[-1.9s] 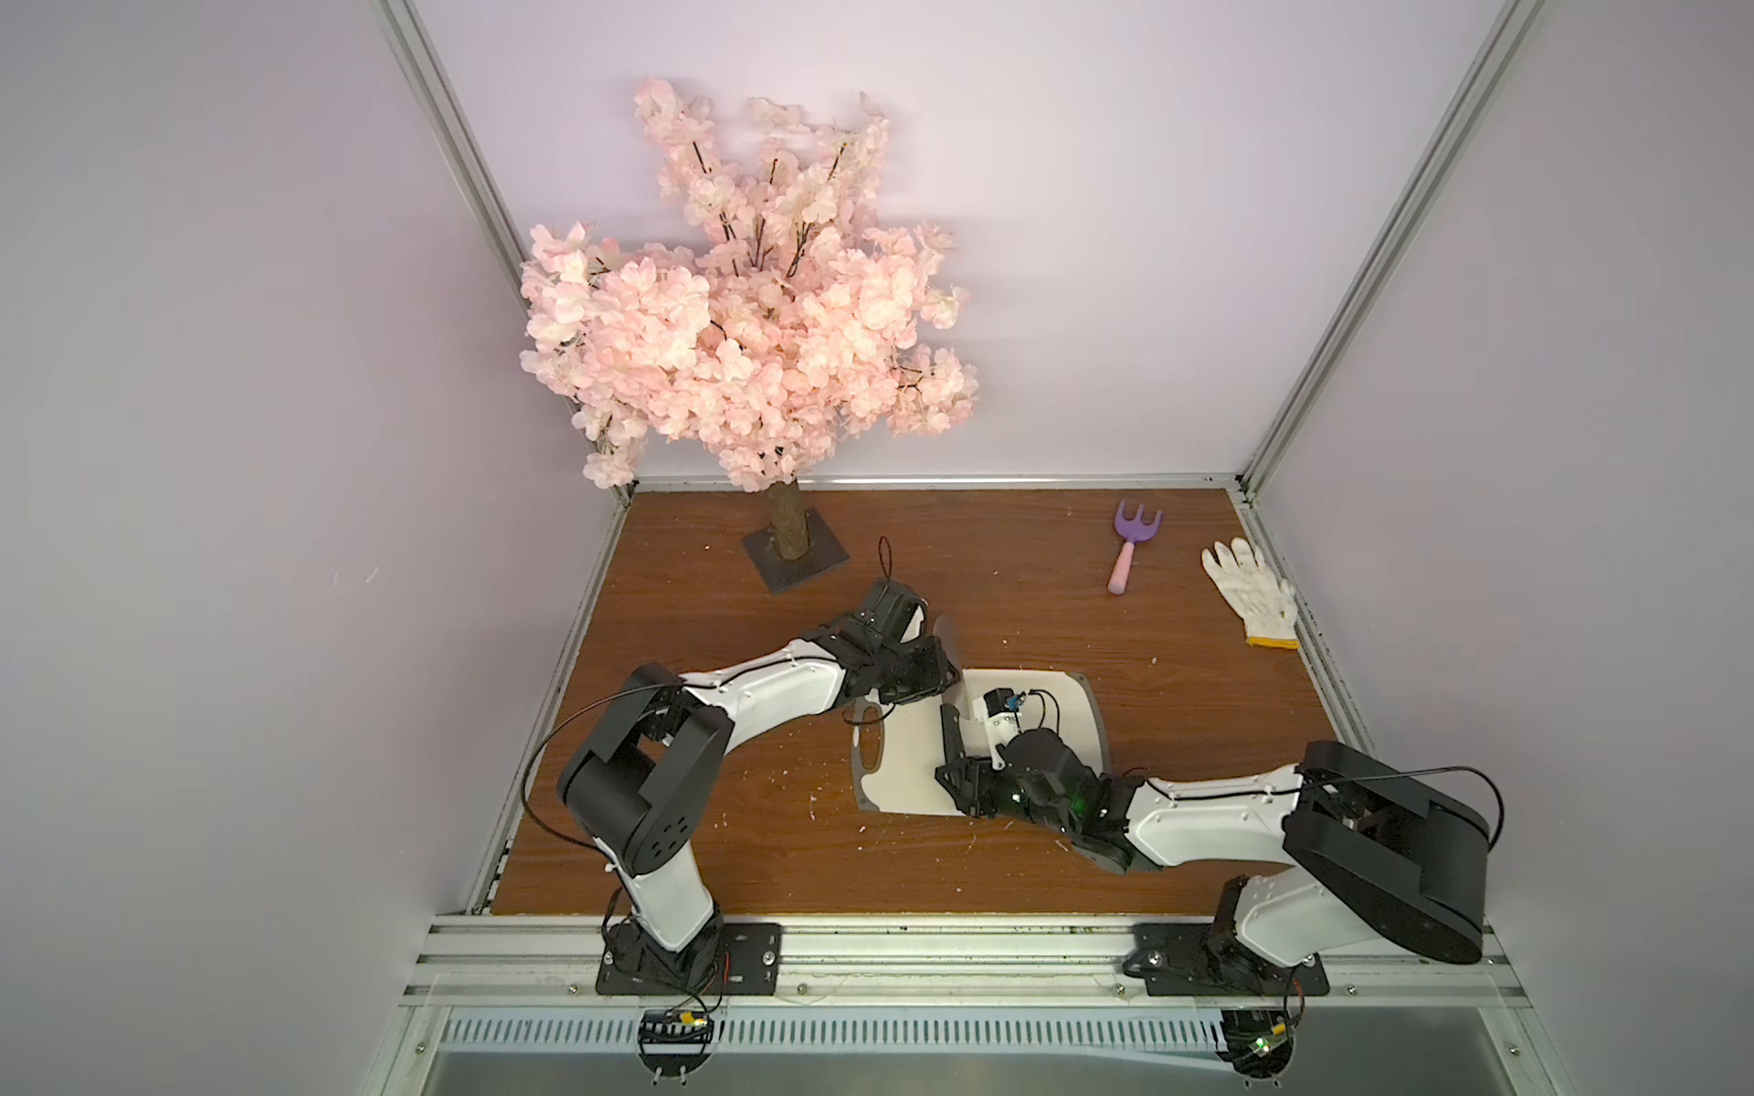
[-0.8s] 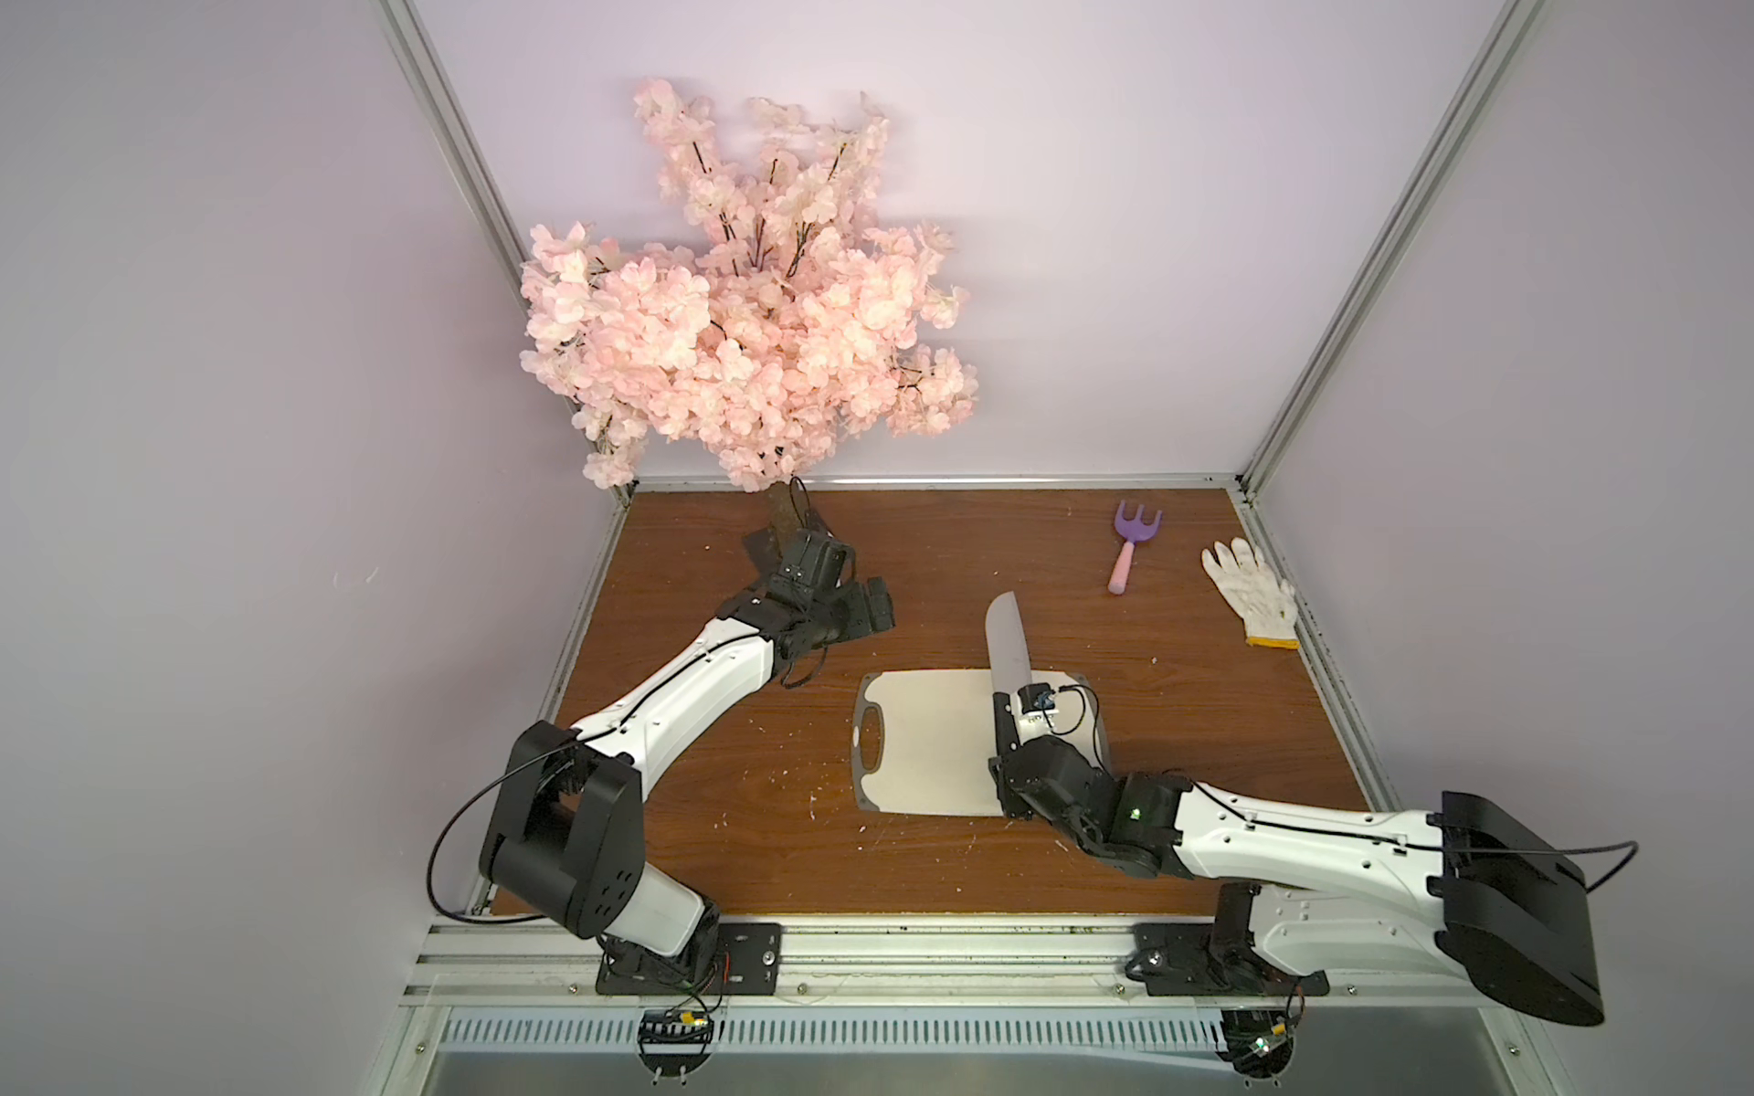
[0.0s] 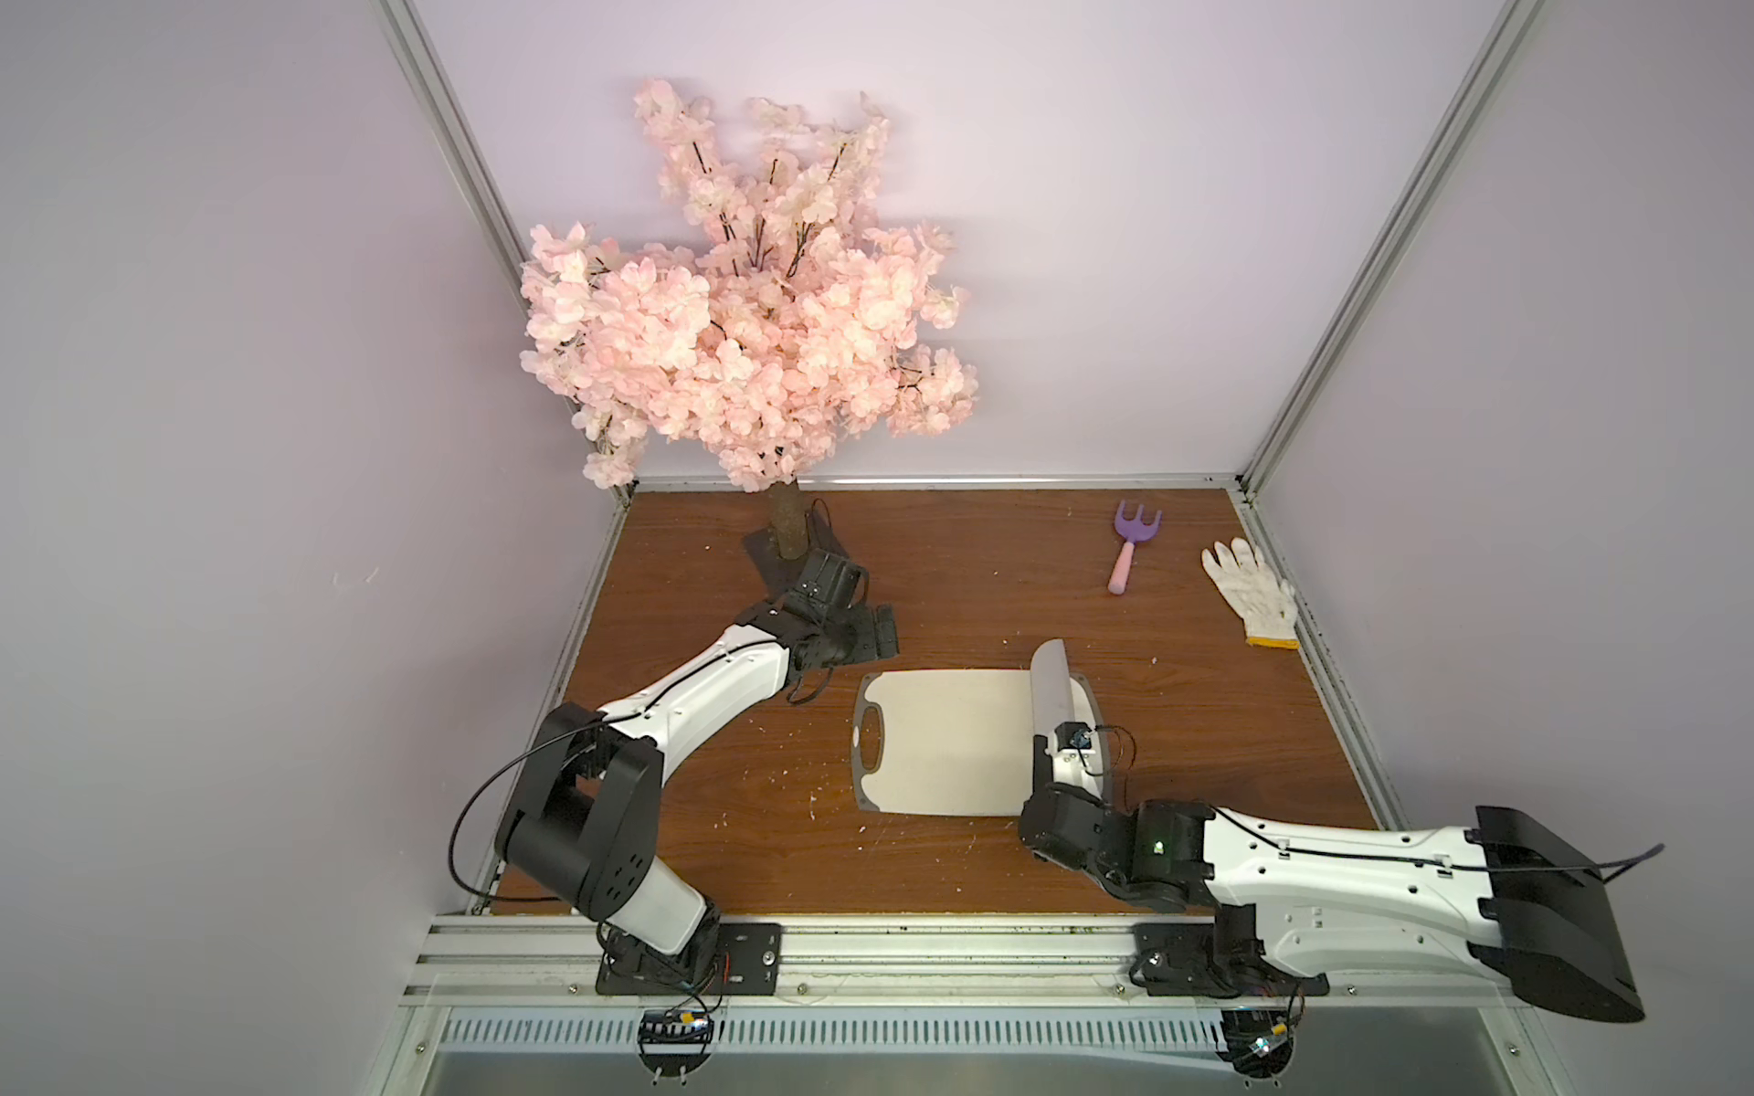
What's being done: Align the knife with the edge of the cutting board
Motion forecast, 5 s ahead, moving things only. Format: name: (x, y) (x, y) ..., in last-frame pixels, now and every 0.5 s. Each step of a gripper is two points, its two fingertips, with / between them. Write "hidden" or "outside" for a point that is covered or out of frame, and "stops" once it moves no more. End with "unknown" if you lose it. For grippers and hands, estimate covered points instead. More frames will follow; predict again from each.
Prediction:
kitchen knife with black handle: (1050, 726) (1054, 750) (1060, 771) (1071, 774) stops
right gripper: (1028, 803)/(1058, 800) (1032, 824)/(1062, 823) (1038, 842)/(1068, 842) (1047, 843)/(1077, 843) (1054, 848)/(1084, 848) (1051, 845)/(1081, 845) (1048, 842)/(1078, 844) (1044, 839)/(1075, 841) (1052, 838)/(1082, 839) stops

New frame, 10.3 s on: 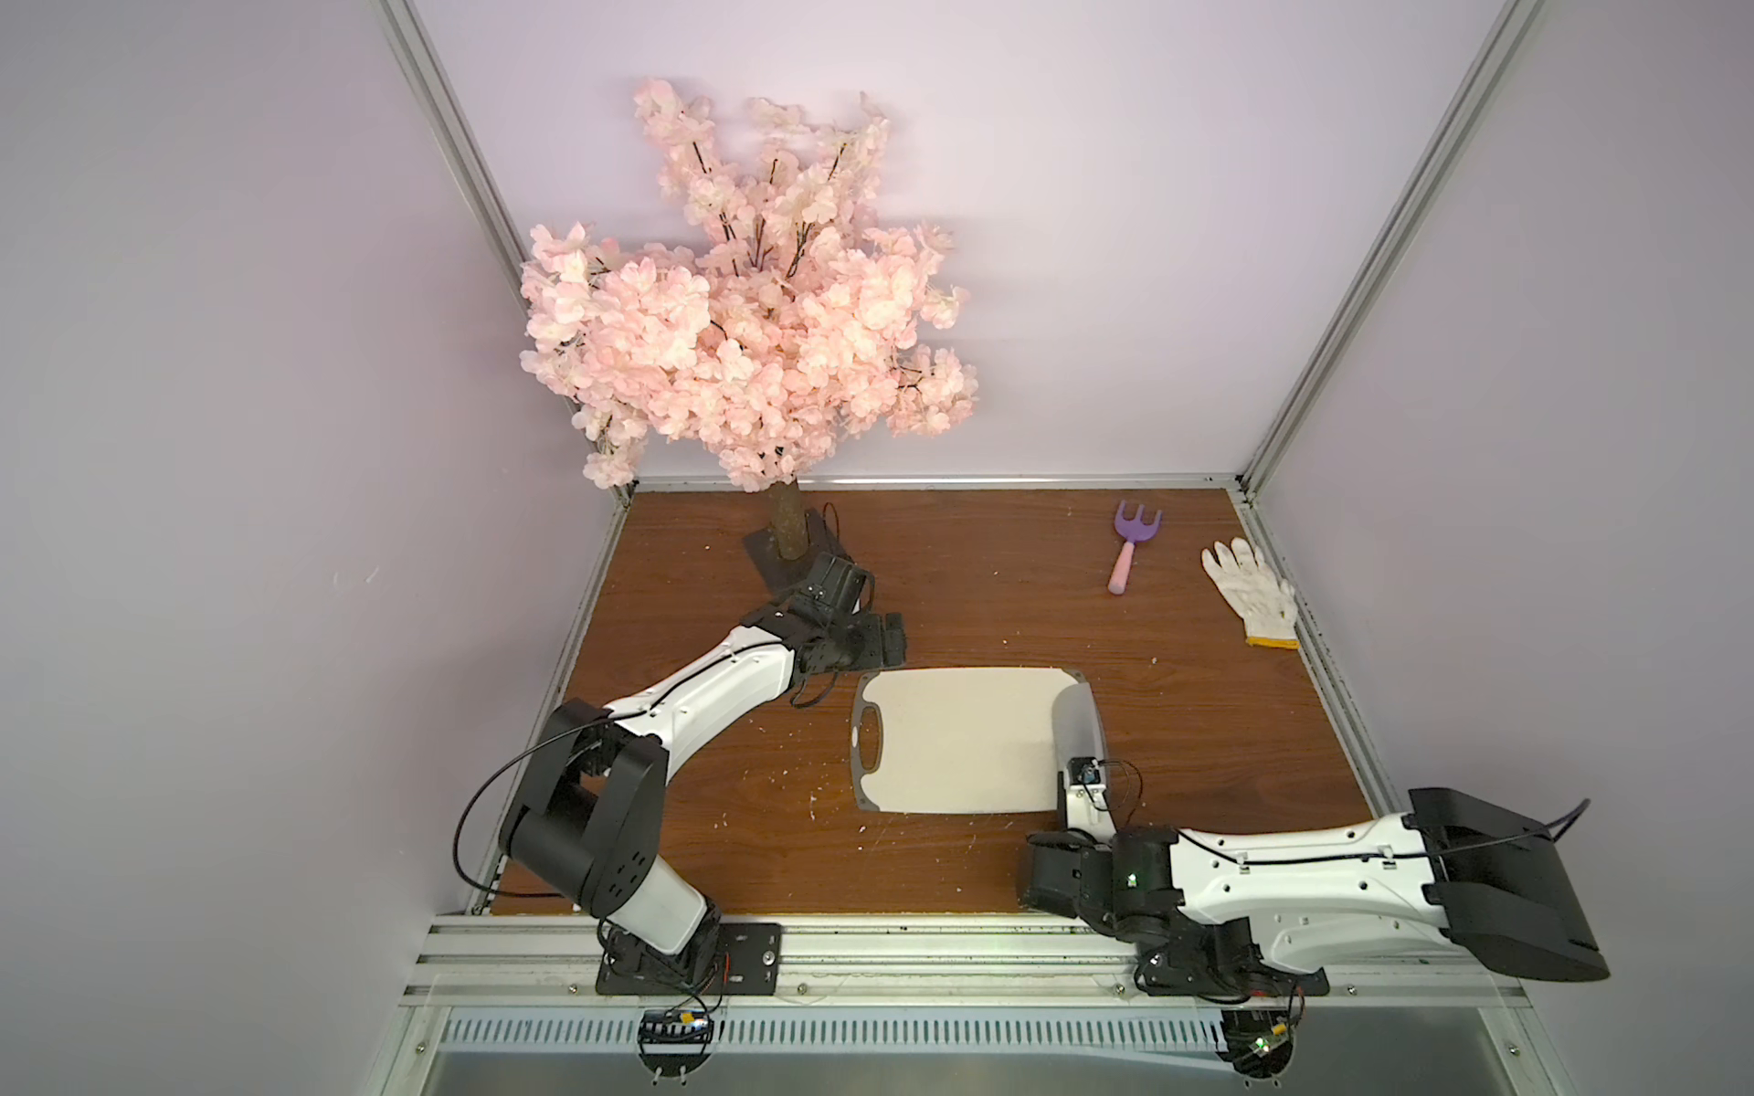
left gripper: (904, 660)/(902, 616) (904, 660)/(902, 616) (893, 652)/(888, 608) (830, 627)/(810, 582) (751, 646)/(749, 606) (651, 638)/(739, 596) (645, 625)/(737, 594) (650, 625)/(746, 604) (658, 628)/(754, 615) (669, 636)/(765, 627) (669, 636)/(765, 627)
right gripper: (1044, 836)/(1099, 836) (1020, 808)/(1102, 814) (1030, 751)/(1113, 756) (1080, 651)/(1157, 668) (1145, 620)/(1231, 631) (1176, 604)/(1267, 622) (1176, 610)/(1272, 623) (1175, 620)/(1271, 628) (1163, 628)/(1261, 636) (1137, 633)/(1231, 638) (1140, 631)/(1235, 638)

